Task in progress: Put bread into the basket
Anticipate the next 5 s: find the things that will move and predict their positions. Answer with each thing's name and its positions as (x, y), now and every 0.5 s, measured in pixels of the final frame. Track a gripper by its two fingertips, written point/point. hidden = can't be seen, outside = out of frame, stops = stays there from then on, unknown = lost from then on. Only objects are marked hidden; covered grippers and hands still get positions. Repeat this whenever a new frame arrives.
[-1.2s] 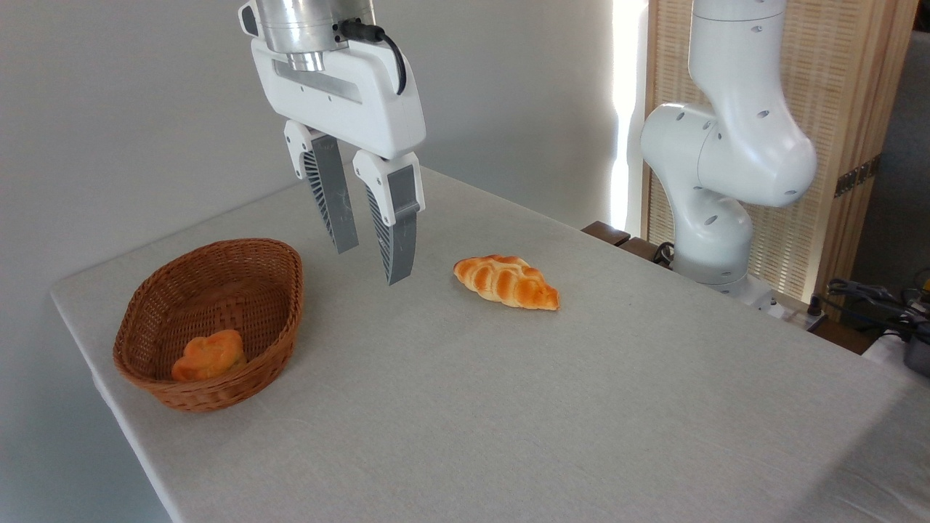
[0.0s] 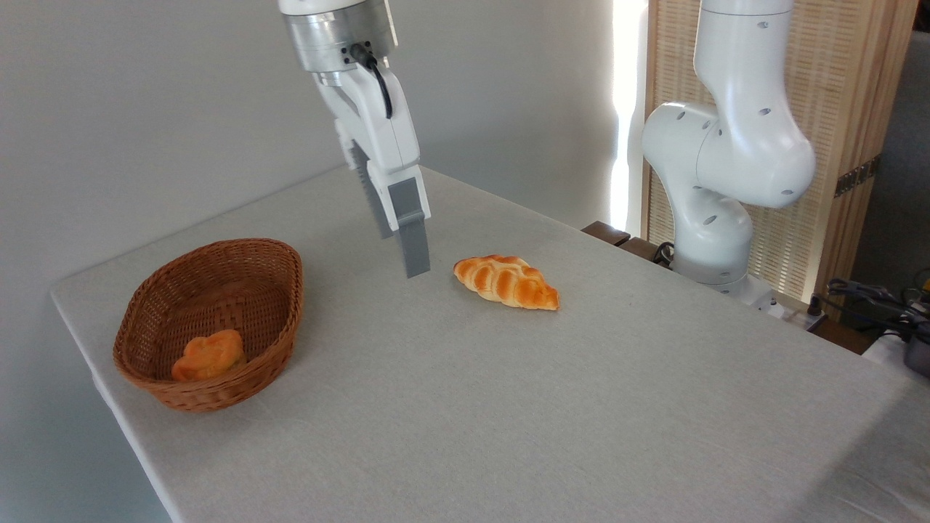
golden croissant: (506, 282) (506, 282) (506, 282) (506, 282) (506, 282) (509, 282) (509, 282) (466, 247) (329, 231) (226, 235) (210, 251)
white gripper with gray fingers: (418, 273)/(388, 234) (442, 263)/(450, 218) (461, 256)/(485, 214) (485, 278)/(516, 234) (491, 295)/(522, 254) (497, 293)/(522, 260) (498, 287)/(518, 264) (458, 247)/(473, 232) (331, 233)/(340, 219) (236, 241)/(241, 227) (219, 257)/(223, 242)

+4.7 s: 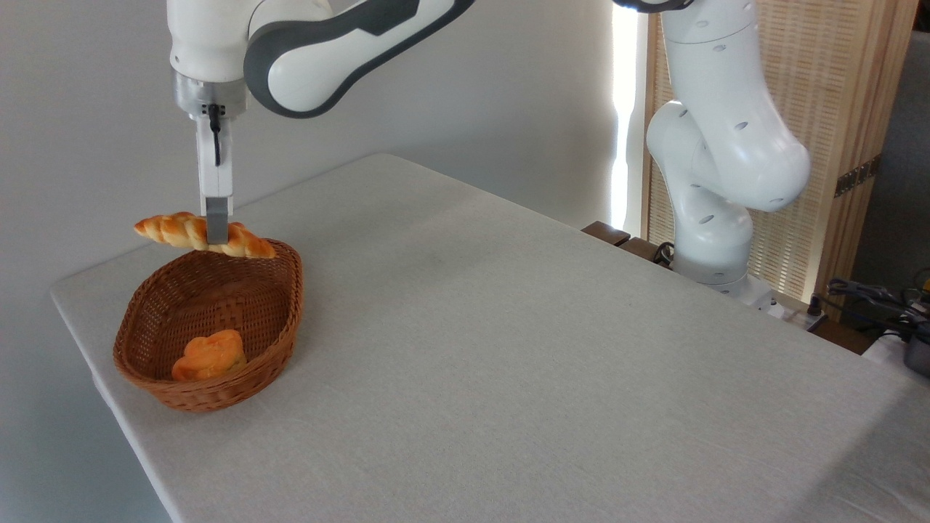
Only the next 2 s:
golden croissant: (205, 235) (213, 261) (222, 305) (224, 319) (224, 320)
white gripper with gray fingers: (217, 243)/(221, 228) (221, 266)/(224, 251) (221, 277)/(223, 248) (291, 244)/(271, 210) (360, 242)/(323, 210)

